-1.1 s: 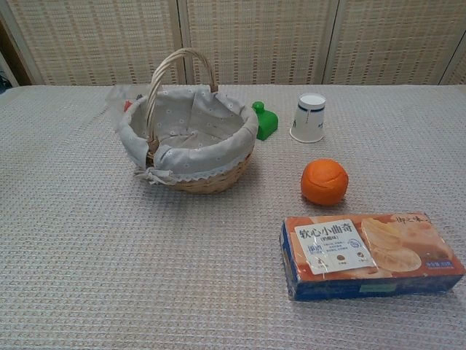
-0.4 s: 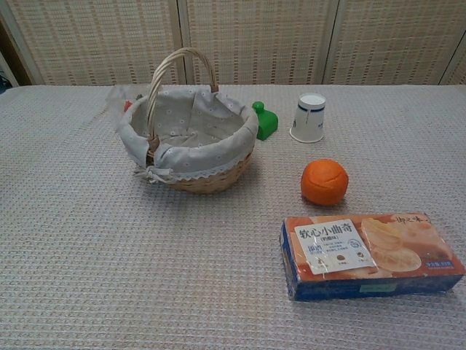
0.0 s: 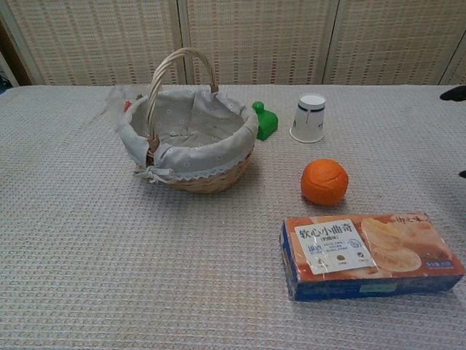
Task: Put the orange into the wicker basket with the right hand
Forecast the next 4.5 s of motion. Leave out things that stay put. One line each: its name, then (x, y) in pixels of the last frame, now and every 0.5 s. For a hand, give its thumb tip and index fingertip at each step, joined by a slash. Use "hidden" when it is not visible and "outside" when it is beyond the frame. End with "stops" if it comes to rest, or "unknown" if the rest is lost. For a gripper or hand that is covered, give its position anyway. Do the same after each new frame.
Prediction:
orange: (324, 182) (324, 182) (324, 182) (323, 170) (314, 117) (271, 78) (227, 110) (199, 148) (188, 141) (192, 141)
right robot hand: (460, 174)/(441, 97) (348, 185)/(343, 123) (326, 203)/(319, 143) (308, 195)/(308, 142) (294, 137)/(297, 92) (250, 98)/(257, 55) (213, 105)/(223, 50) (200, 109)/(210, 36) (275, 106)/(269, 24) outside

